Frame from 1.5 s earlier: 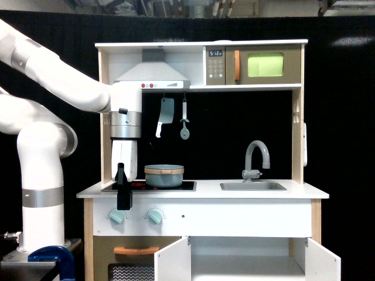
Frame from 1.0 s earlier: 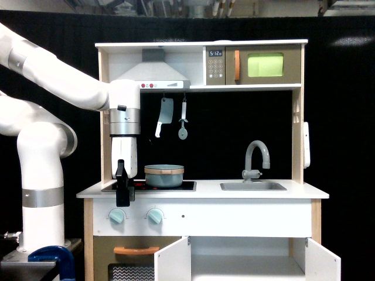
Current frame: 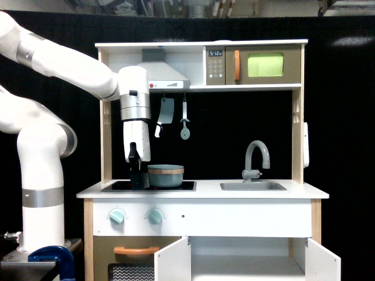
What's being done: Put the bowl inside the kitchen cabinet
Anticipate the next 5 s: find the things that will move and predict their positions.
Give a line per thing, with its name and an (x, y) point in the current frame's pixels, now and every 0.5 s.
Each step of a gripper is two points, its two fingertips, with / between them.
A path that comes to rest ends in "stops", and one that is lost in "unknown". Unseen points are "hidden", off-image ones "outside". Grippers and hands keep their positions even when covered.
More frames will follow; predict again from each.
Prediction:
gripper: (145, 185)/(138, 187) (151, 172)/(150, 178) (154, 162)/(166, 173) (155, 163)/(171, 175) (164, 160)/(179, 170) (167, 156)/(184, 167) (168, 155)/(188, 166) (166, 157)/(190, 168) (166, 158)/(189, 170) (166, 162)/(189, 173) (167, 163)/(189, 174)

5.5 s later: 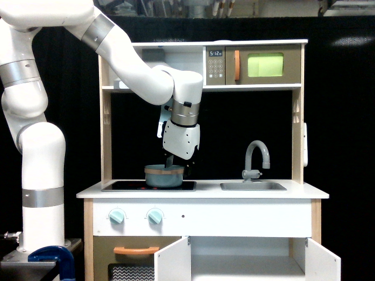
teal bowl with tan handles: (164, 176) (164, 176) (164, 176) (160, 176) (160, 176) (162, 173) (167, 174) (172, 176) (171, 184) (168, 207) (175, 238)
gripper: (168, 164)/(189, 175) (168, 163)/(189, 175) (175, 170)/(180, 173) (177, 173)/(177, 173) (177, 172)/(177, 172) (179, 169)/(179, 169) (185, 169)/(185, 169) (190, 172)/(190, 172) (191, 180)/(191, 180) (190, 202)/(190, 202) (202, 234)/(202, 234)

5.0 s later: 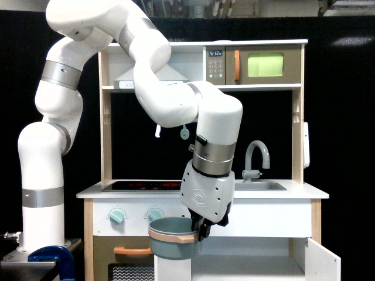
teal bowl with tan handles: (175, 238) (196, 264) (215, 278) (221, 269) (217, 273) (220, 272) (222, 272) (224, 272) (221, 274) (222, 272) (221, 269)
gripper: (202, 234)/(202, 234) (220, 261)/(220, 261) (238, 274)/(238, 274) (242, 270)/(242, 270) (241, 273)/(241, 273) (244, 273)/(244, 273) (245, 272)/(245, 272) (244, 272)/(244, 272) (243, 274)/(243, 274) (242, 272)/(242, 272) (241, 269)/(241, 269)

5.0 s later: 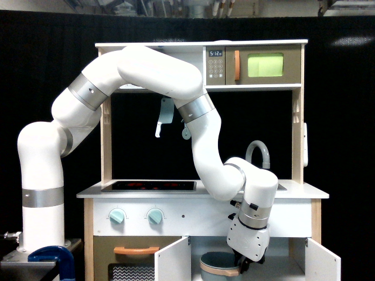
gripper: (241, 269)/(241, 269) (229, 259)/(250, 272) (226, 258)/(252, 275) (224, 262)/(251, 279) (224, 264)/outside (224, 263)/(250, 280) (223, 258)/(250, 275) (221, 248)/(248, 265) (211, 234)/(240, 252) (195, 214)/(225, 232) (184, 205)/(214, 223)

